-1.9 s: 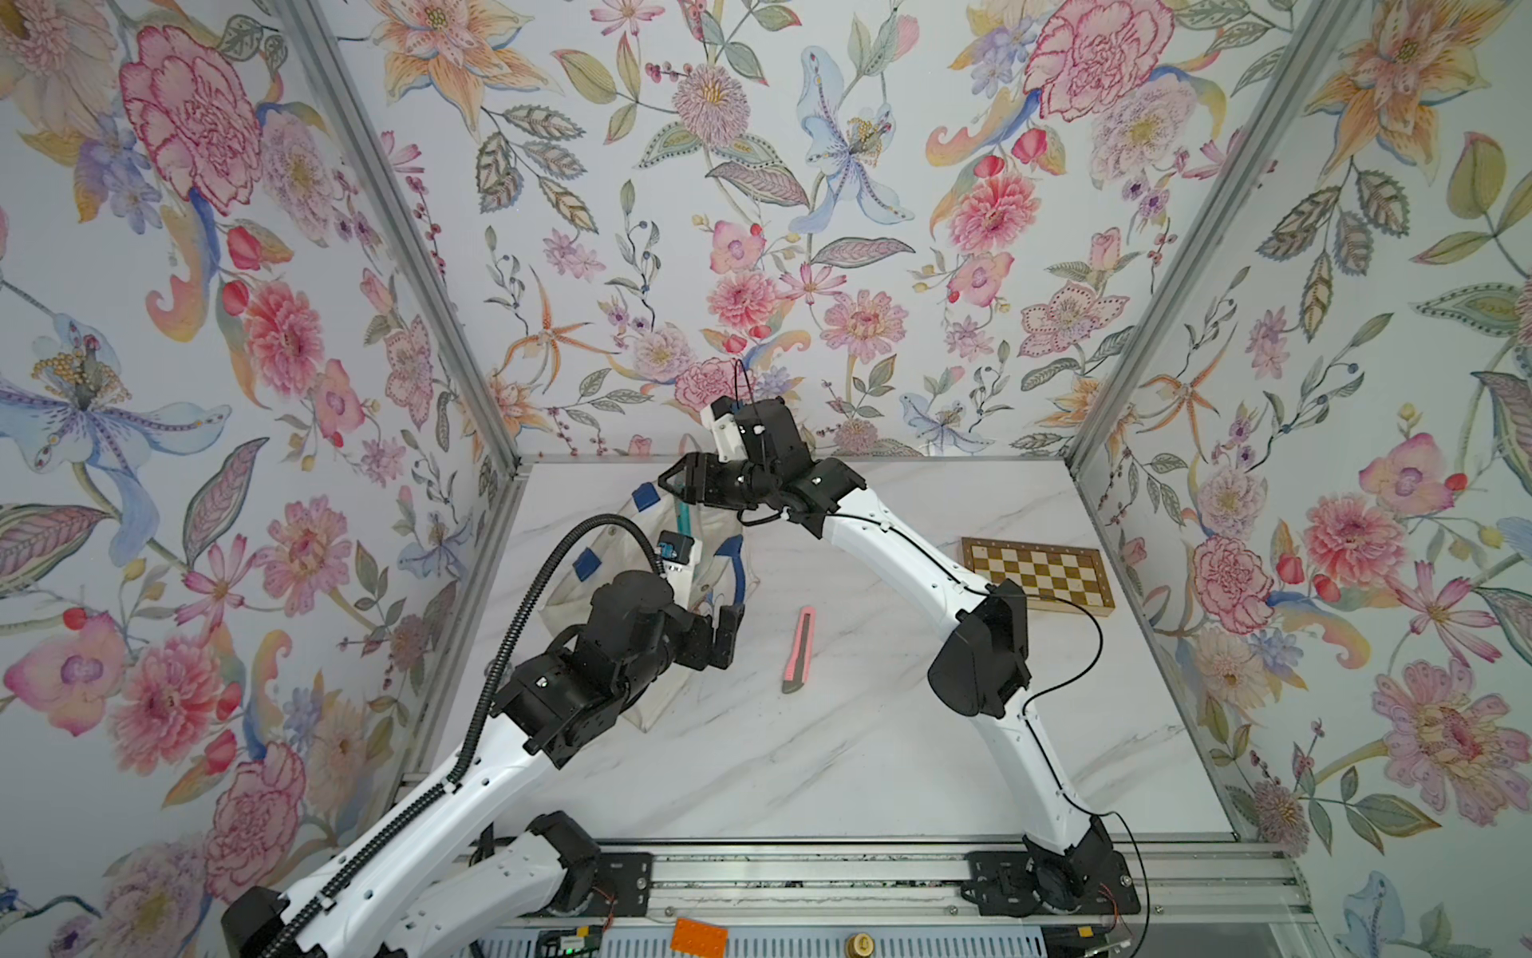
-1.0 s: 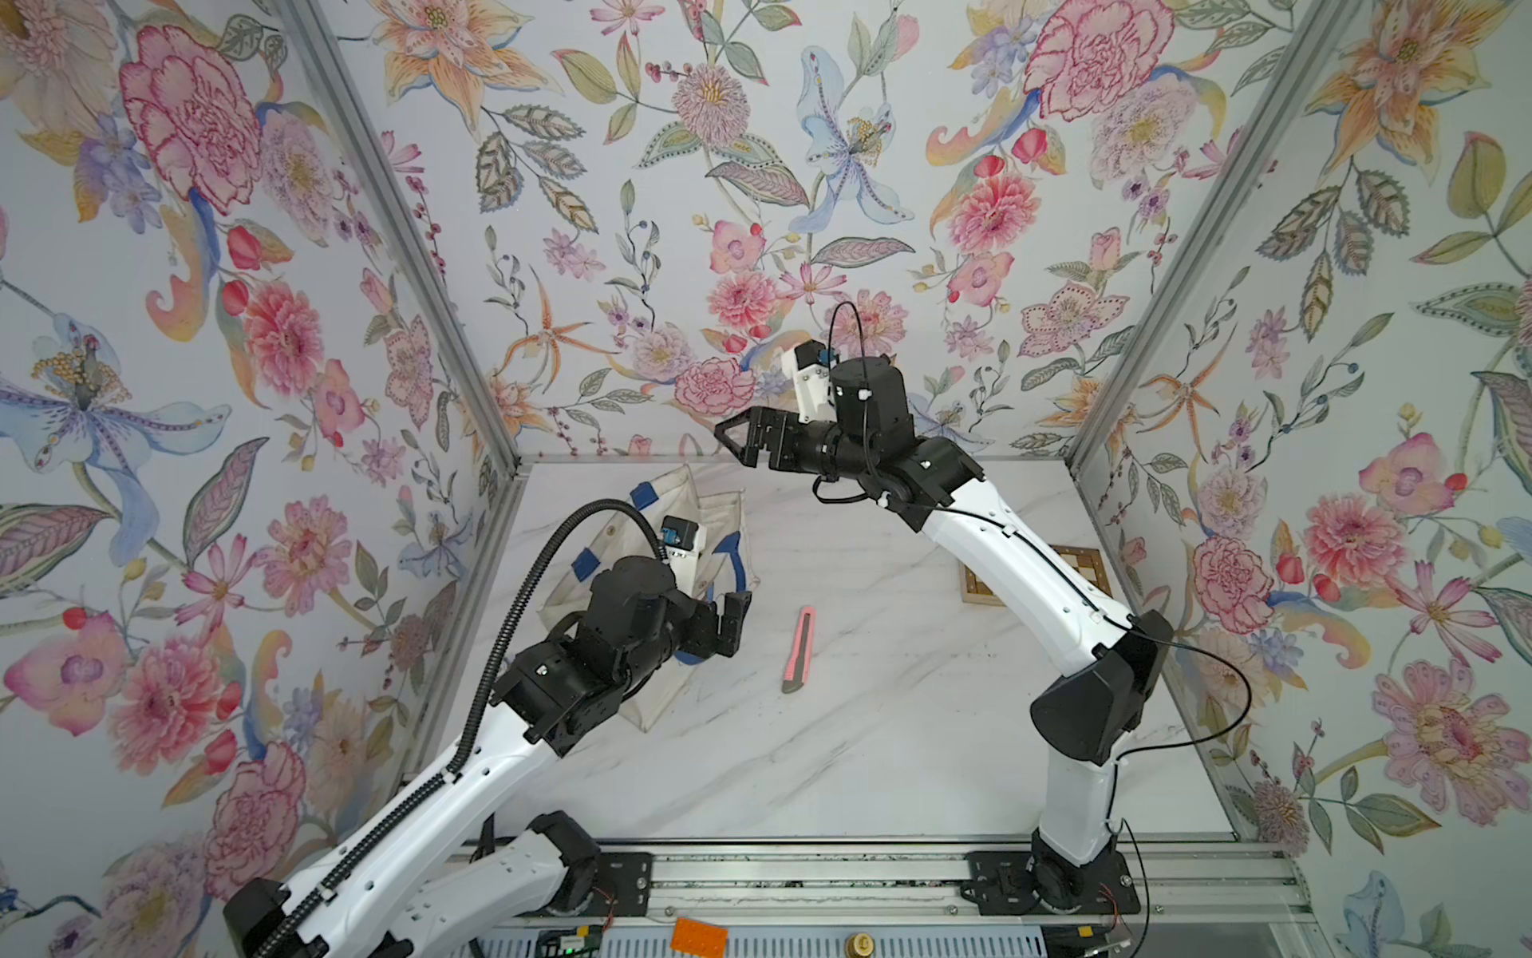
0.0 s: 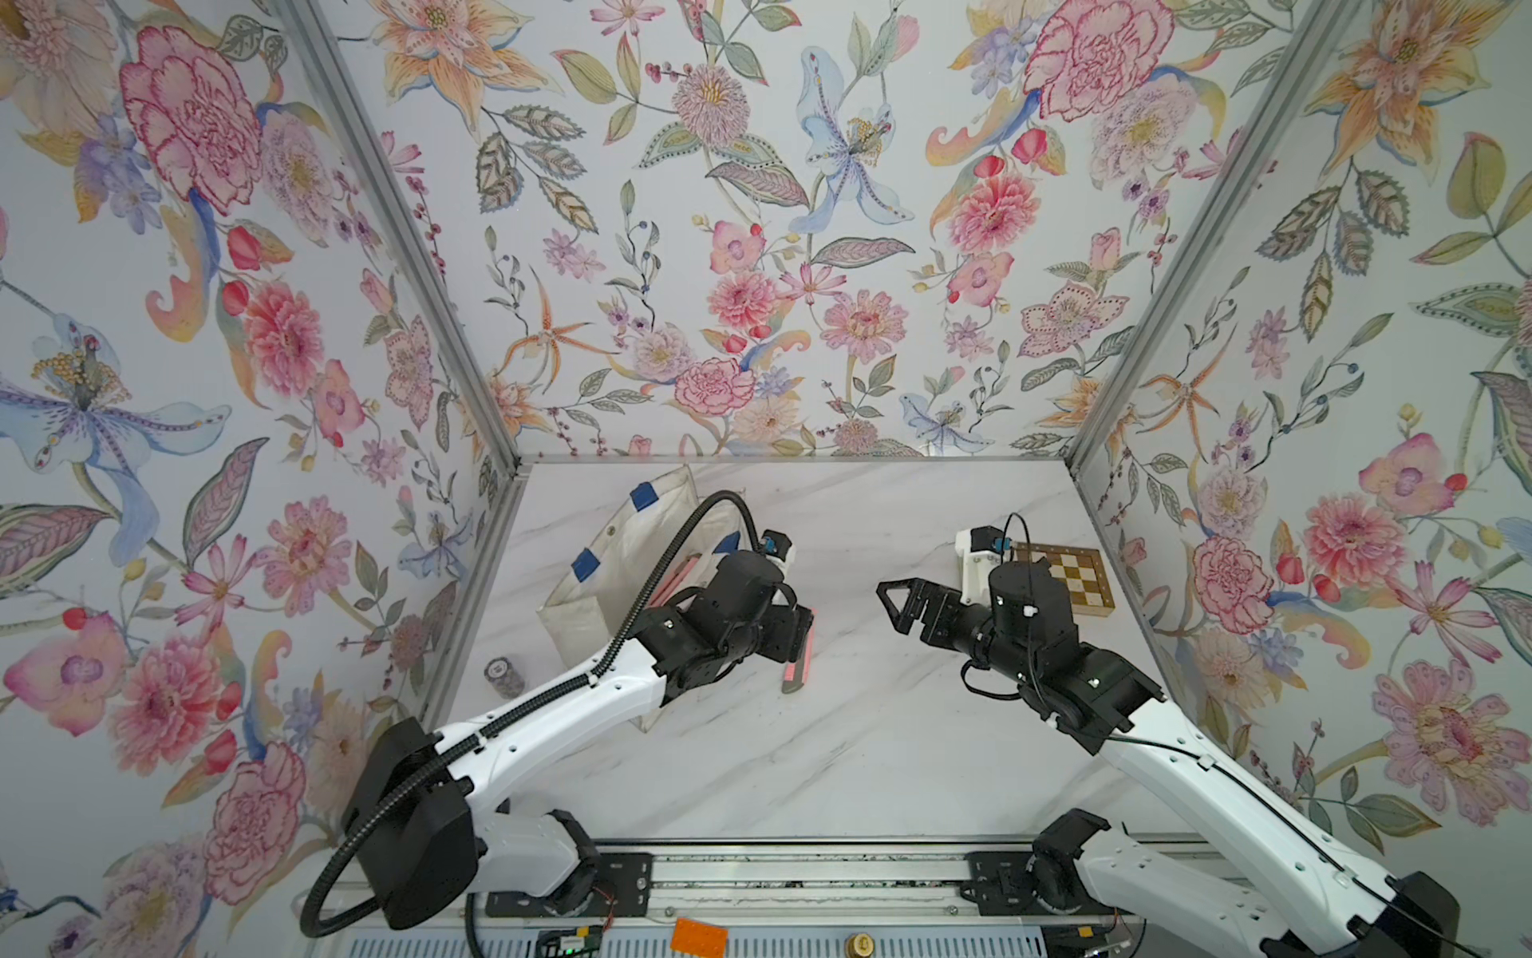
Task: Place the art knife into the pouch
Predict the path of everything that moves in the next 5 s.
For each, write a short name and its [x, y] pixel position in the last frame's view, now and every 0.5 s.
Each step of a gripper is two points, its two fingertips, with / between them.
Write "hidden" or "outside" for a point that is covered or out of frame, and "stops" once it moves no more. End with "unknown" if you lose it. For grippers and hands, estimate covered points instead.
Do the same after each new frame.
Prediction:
robot's left gripper: [769, 605]/[813, 620] [793, 622]/[824, 633] [790, 655]/[821, 666] [785, 664]/[809, 675] stops
robot's right gripper: [880, 587]/[928, 601] [897, 601]/[946, 617] [908, 606]/[955, 625] [907, 607]/[953, 627] [906, 608]/[951, 628] [911, 606]/[956, 627] stops

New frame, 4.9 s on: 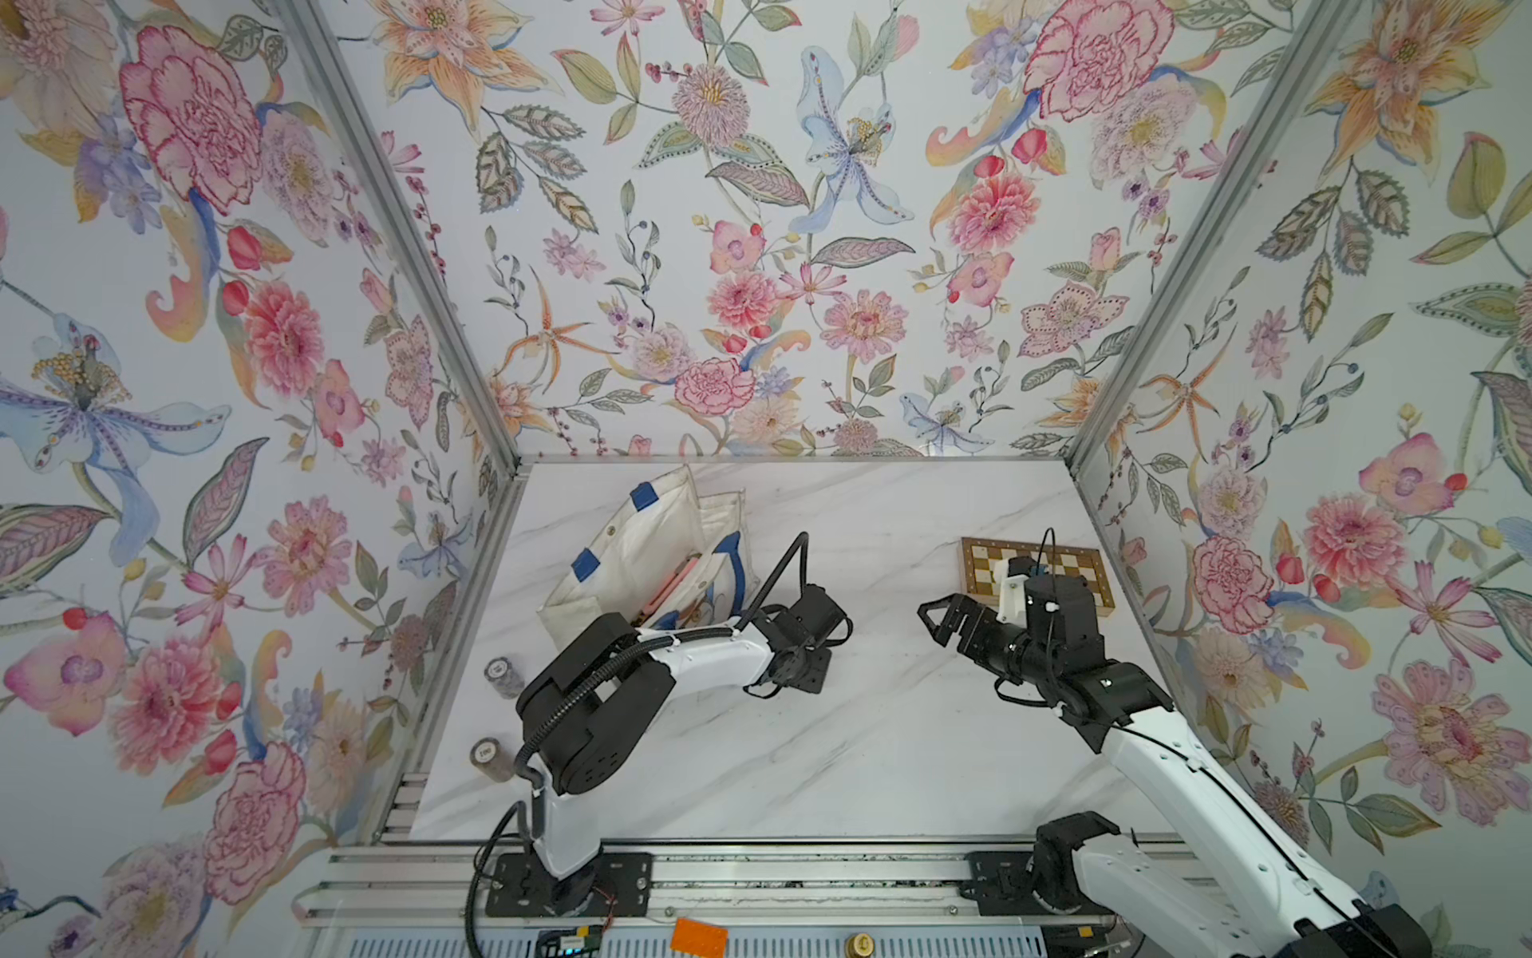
pink art knife: hidden hidden [828, 529] [703, 487] hidden [646, 601] hidden hidden hidden [728, 584] [728, 584]
cream pouch with blue handles: [644, 594] [644, 594] [644, 594] [644, 594] [644, 594] [644, 594] [645, 594] [655, 594] [695, 591] [720, 589] [720, 589]
robot's left gripper: [793, 663]/[813, 670] [794, 636]/[815, 643] [801, 553]/[824, 561] [682, 507]/[707, 510] [614, 563]/[639, 563] [628, 559]/[680, 564] [704, 569]/[741, 579] [728, 583]/[730, 583] [778, 574]/[779, 575] [735, 510]/[799, 532] [532, 518]/[606, 505]
robot's right gripper: [921, 610]/[964, 635] [919, 609]/[962, 634] [914, 603]/[955, 628] [907, 599]/[948, 624] [904, 596]/[946, 621] [905, 595]/[947, 620] [905, 595]/[947, 620] [909, 593]/[951, 619] [910, 592]/[951, 619] [913, 585]/[957, 608] [946, 549]/[1003, 564]

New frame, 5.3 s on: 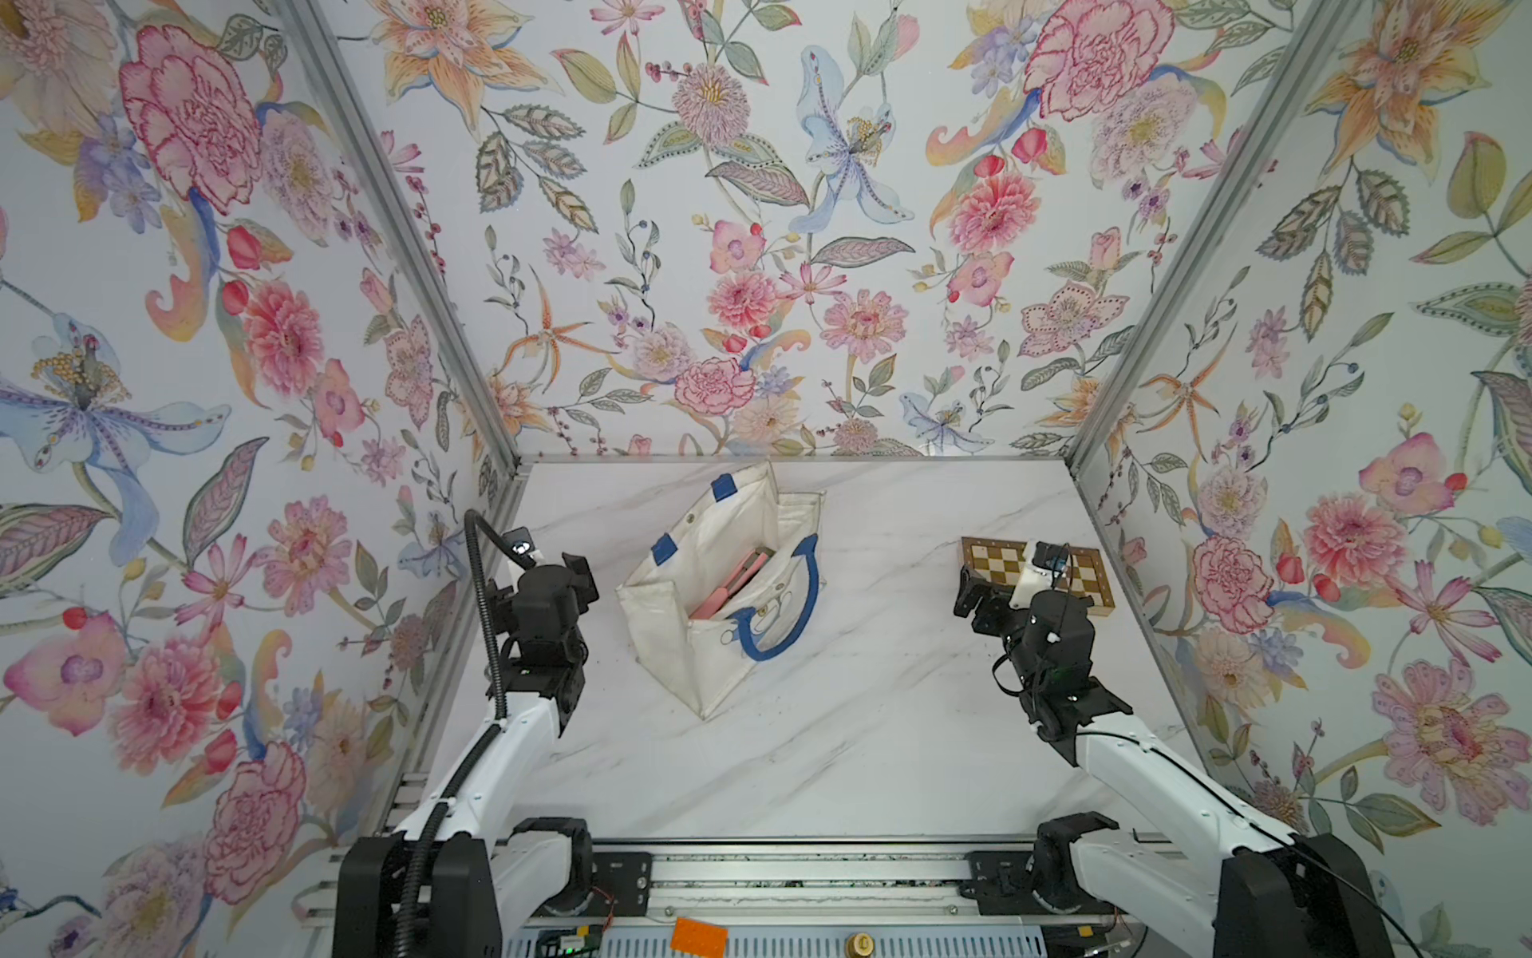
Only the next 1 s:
robot's right gripper: [965, 568]/[1025, 580] [988, 576]/[1046, 594] [1028, 578]/[1090, 598]

